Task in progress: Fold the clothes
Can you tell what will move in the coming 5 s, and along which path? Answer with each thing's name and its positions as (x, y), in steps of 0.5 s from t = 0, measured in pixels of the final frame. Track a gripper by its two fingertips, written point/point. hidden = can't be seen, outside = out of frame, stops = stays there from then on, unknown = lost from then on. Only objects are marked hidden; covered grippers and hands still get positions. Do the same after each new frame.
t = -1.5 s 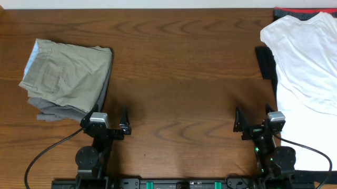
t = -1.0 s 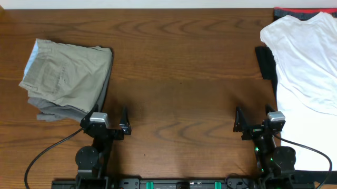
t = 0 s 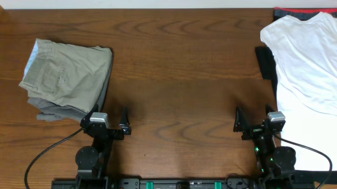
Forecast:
white t-shirt: (308, 87) (308, 87) (308, 87) (308, 87) (308, 87) (308, 87) (308, 87) (308, 87) (305, 84) (297, 81) (274, 76)
robot's left gripper: (99, 106)/(126, 109) (106, 110)/(130, 110) (100, 85)/(127, 80) (103, 77)/(129, 70) (103, 77)/(129, 70) (103, 78)/(129, 71) (103, 82)/(129, 73) (103, 83)/(129, 75) stops
robot's right gripper: (238, 107)/(264, 104) (235, 106)/(262, 100) (231, 83)/(258, 81) (223, 57)/(248, 55) (258, 20)/(282, 27) (257, 23)/(272, 29) (261, 34)/(267, 37) (269, 31)/(269, 31) (267, 7)/(267, 7) (239, 8)/(239, 8) (193, 17)/(193, 17)

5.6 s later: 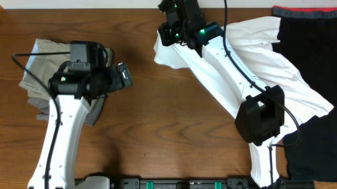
white t-shirt: (251, 71) (251, 71) (250, 71) (248, 71) (245, 71) (236, 76) (220, 83) (205, 89) (199, 90) (195, 91) (192, 91)
robot's left gripper: (106, 82)/(131, 74) (141, 64)/(160, 62) (150, 51)/(168, 58) (156, 50)/(167, 56) (162, 62)/(163, 62) (138, 79)/(138, 79) (121, 92)/(121, 92) (106, 109)/(107, 108) (99, 115)/(100, 115) (93, 118)/(104, 115) (118, 79)/(129, 76)
robot's right gripper: (159, 31)/(159, 31) (159, 32)/(159, 32) (159, 34)/(159, 34) (159, 33)/(159, 33) (161, 35)/(161, 35) (171, 35)/(182, 30) (202, 36)/(209, 36) (198, 56)/(199, 56) (196, 59)/(197, 59) (182, 52)/(182, 52) (198, 41)/(201, 41)

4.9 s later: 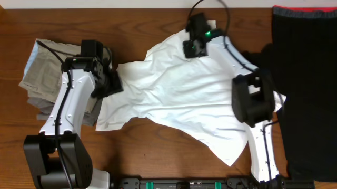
white t-shirt: (193, 91) (190, 92) (183, 93) (179, 94) (178, 93) (178, 93) (178, 93) (178, 93) (178, 93) (182, 90) (191, 81)
robot's left gripper: (113, 89)/(124, 85) (141, 68)/(142, 68) (142, 69)/(142, 69) (137, 70)/(146, 70) (136, 70)/(147, 70) (136, 71)/(147, 71) (136, 72)/(148, 72) (136, 71)/(148, 71) (135, 71)/(149, 71) (135, 69)/(149, 69) (135, 65)/(149, 66)
robot's right gripper: (191, 49)/(194, 49) (200, 35)/(201, 35) (174, 39)/(175, 39) (147, 51)/(152, 50) (241, 31)/(242, 31) (254, 60)/(254, 60) (280, 61)/(284, 64) (252, 58)/(264, 63) (250, 74)/(255, 75) (257, 47)/(257, 47) (261, 25)/(267, 26)

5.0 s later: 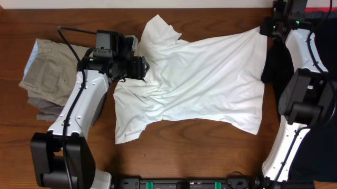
white t-shirt: (191, 81) (190, 81) (190, 81) (190, 81) (190, 82) (192, 85) (197, 95) (197, 95) (197, 97) (194, 99) (194, 99)
robot's left gripper: (135, 65)/(149, 66) (135, 69)/(149, 69) (111, 76)/(127, 74) (100, 82)/(116, 78) (100, 81)/(116, 78) (100, 82)/(116, 78) (101, 81)/(119, 78) (129, 99)/(137, 99) (130, 114)/(130, 114) (111, 117)/(116, 115) (124, 85)/(131, 83)
robot's right gripper: (261, 25)/(267, 26) (254, 39)/(268, 44) (251, 64)/(271, 69) (236, 109)/(250, 114) (230, 121)/(243, 128) (250, 134)/(250, 134) (269, 138)/(269, 138) (270, 138)/(270, 138) (271, 138)/(271, 138) stops

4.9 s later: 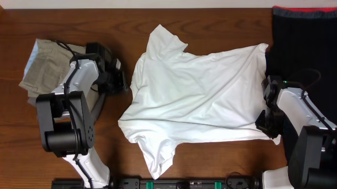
white t-shirt: (194, 99) (194, 99) (194, 99) (192, 98) (189, 96) stops
robot's left gripper: (122, 90)/(128, 88) (136, 81)/(143, 81) (130, 83)/(137, 83) (125, 78)/(125, 78) (105, 71)/(113, 70) (125, 55)/(125, 55) (147, 59)/(147, 59) (148, 64)/(149, 64) (136, 46)/(136, 46) (133, 40)/(139, 39) (150, 70)/(152, 70)
robot's right gripper: (273, 138)/(273, 138) (273, 137)/(273, 137) (272, 137)/(273, 137) (272, 137)/(273, 137) (270, 136)/(274, 138) (257, 117)/(263, 121) (251, 106)/(251, 106) (238, 111)/(238, 111) (238, 114)/(238, 114) (228, 106)/(231, 107) (225, 83)/(228, 84)

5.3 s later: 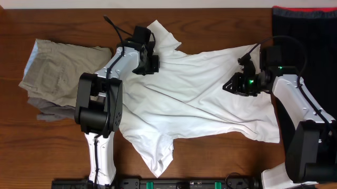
white t-shirt: (186, 94) (184, 91) (183, 87) (181, 83) (181, 83) (181, 83) (180, 84) (178, 88) (176, 91) (180, 94) (184, 97)
robot's left gripper: (154, 68)/(154, 68) (151, 48)/(152, 48) (132, 43)/(145, 42) (109, 59)/(126, 57) (96, 98)/(113, 94) (125, 146)/(139, 140) (133, 141)/(135, 140) (120, 151)/(120, 150) (111, 152)/(112, 151) (106, 151)/(107, 151) (121, 140)/(129, 137)
robot's right gripper: (223, 87)/(226, 88) (222, 91)/(225, 91) (240, 100)/(244, 101) (249, 102)/(253, 103) (245, 105)/(250, 107) (237, 103)/(243, 105) (237, 102)/(243, 104) (243, 104)/(245, 105) (247, 109)/(248, 110) (251, 119)/(256, 121) (247, 92)/(260, 96)

